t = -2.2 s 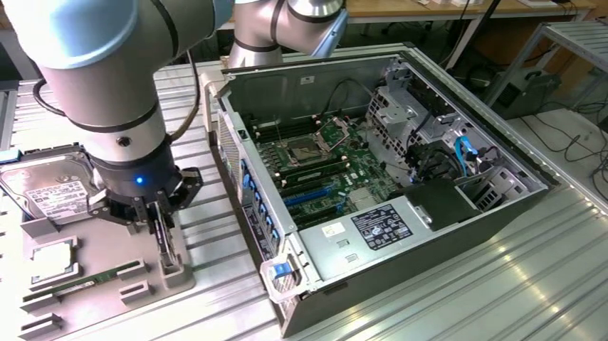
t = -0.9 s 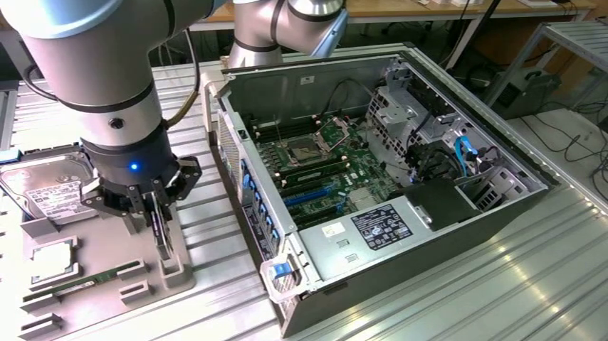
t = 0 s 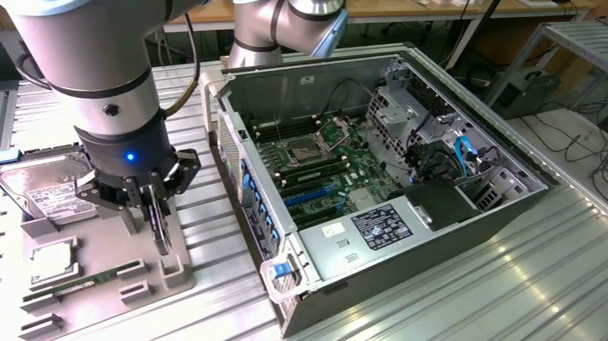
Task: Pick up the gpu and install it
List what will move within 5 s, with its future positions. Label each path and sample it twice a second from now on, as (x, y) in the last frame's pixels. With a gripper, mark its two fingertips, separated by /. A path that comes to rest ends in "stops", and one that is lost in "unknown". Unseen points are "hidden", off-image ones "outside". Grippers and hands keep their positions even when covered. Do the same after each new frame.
graphics card (GPU): (158, 219) (156, 215) (154, 212) (153, 208) (151, 204) (149, 199) (147, 194) (145, 189) (143, 185) (142, 179) (140, 174)
gripper: (165, 211)/(150, 215) (163, 207)/(149, 211) (162, 204)/(148, 208) (161, 200)/(146, 204) (160, 196)/(145, 200) (158, 193)/(143, 197) (157, 188)/(141, 193) (156, 184)/(139, 188) (154, 180)/(138, 184) (153, 175)/(136, 180) (151, 171)/(134, 175)

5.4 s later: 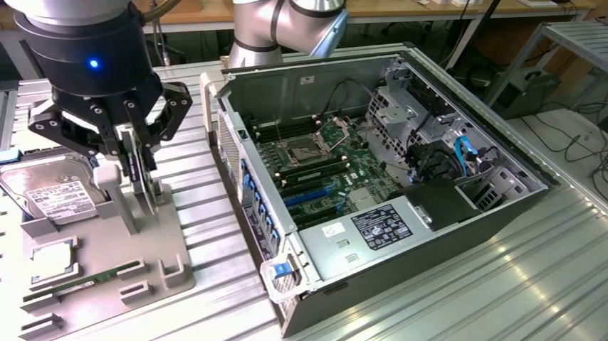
graphics card (GPU): (139, 170) (136, 161) (133, 152) (129, 142) (129, 139) (131, 139) (135, 138) (140, 137) (145, 136) (151, 136) (156, 135)
gripper: (149, 166)/(132, 170) (147, 159)/(129, 163) (144, 149)/(125, 153) (141, 140)/(122, 144) (140, 139)/(121, 143) (142, 138)/(123, 142) (147, 137)/(128, 141) (151, 137)/(132, 141) (157, 136)/(138, 139) (162, 135)/(143, 139) (166, 134)/(148, 138)

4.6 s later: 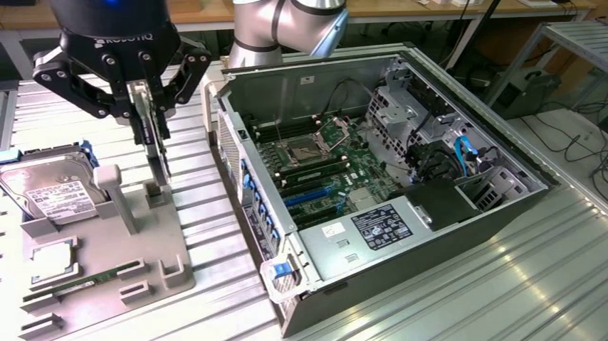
graphics card (GPU): (152, 135) (157, 134) (163, 133) (169, 132) (175, 131) (181, 130) (188, 129) (193, 128) (199, 126) (206, 125) (213, 124)
gripper: (163, 135)/(144, 138) (167, 134)/(149, 137) (172, 133)/(154, 137) (178, 132)/(160, 135) (183, 131)/(165, 135) (189, 130)/(172, 133) (195, 129)/(178, 132) (201, 128)/(184, 131) (206, 127)/(190, 130) (215, 125)/(198, 129) (219, 124)/(203, 128)

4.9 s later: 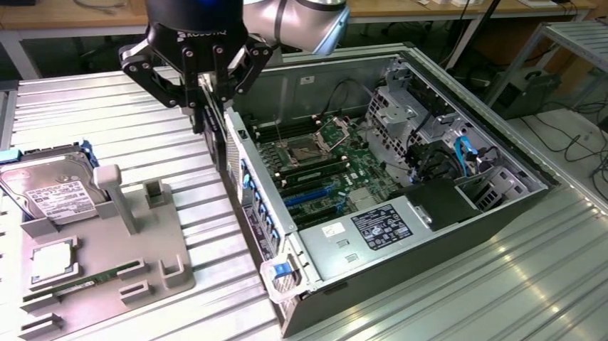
graphics card (GPU): (212, 124) (217, 123) (222, 122) (227, 121) (232, 120) (237, 119) (241, 118) (246, 117) (251, 116) (256, 115) (260, 114)
gripper: (218, 125)/(202, 128) (222, 124)/(206, 127) (228, 123)/(212, 126) (233, 122)/(217, 125) (237, 121)/(222, 124) (242, 120)/(226, 124) (246, 120)/(231, 123) (250, 119)/(235, 122) (255, 118)/(240, 121) (260, 117)/(245, 120) (264, 116)/(249, 119)

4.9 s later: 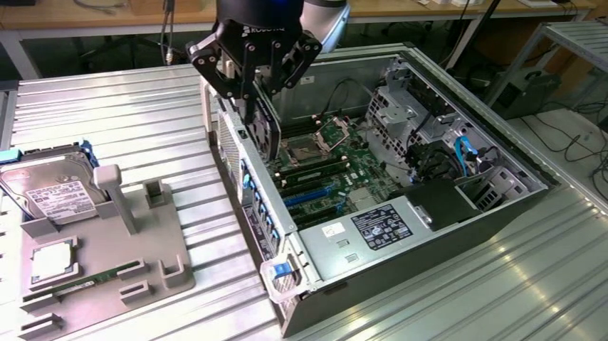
graphics card (GPU): (259, 115) (263, 113) (266, 112) (270, 112) (273, 112) (275, 111) (278, 111) (281, 110) (285, 109) (289, 108) (295, 107)
gripper: (263, 117)/(248, 120) (267, 116)/(252, 119) (270, 115)/(256, 118) (273, 115)/(259, 118) (276, 114)/(262, 117) (278, 114)/(264, 117) (281, 114)/(267, 117) (283, 113)/(270, 116) (287, 113)/(273, 116) (291, 112)/(278, 115) (296, 111)/(283, 114)

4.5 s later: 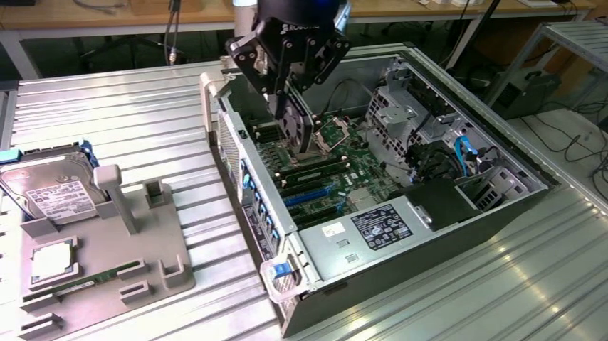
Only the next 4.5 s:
graphics card (GPU): (289, 108) (295, 107) (301, 105) (307, 104) (313, 103) (319, 102) (325, 101) (329, 99) (335, 98) (341, 97)
gripper: (291, 112)/(278, 115) (296, 111)/(283, 114) (301, 110)/(288, 113) (311, 109)/(298, 111) (316, 108)/(304, 110) (322, 107)/(310, 109) (327, 106)/(315, 108) (333, 105)/(321, 107) (340, 103)/(328, 106) (345, 102)/(334, 105)

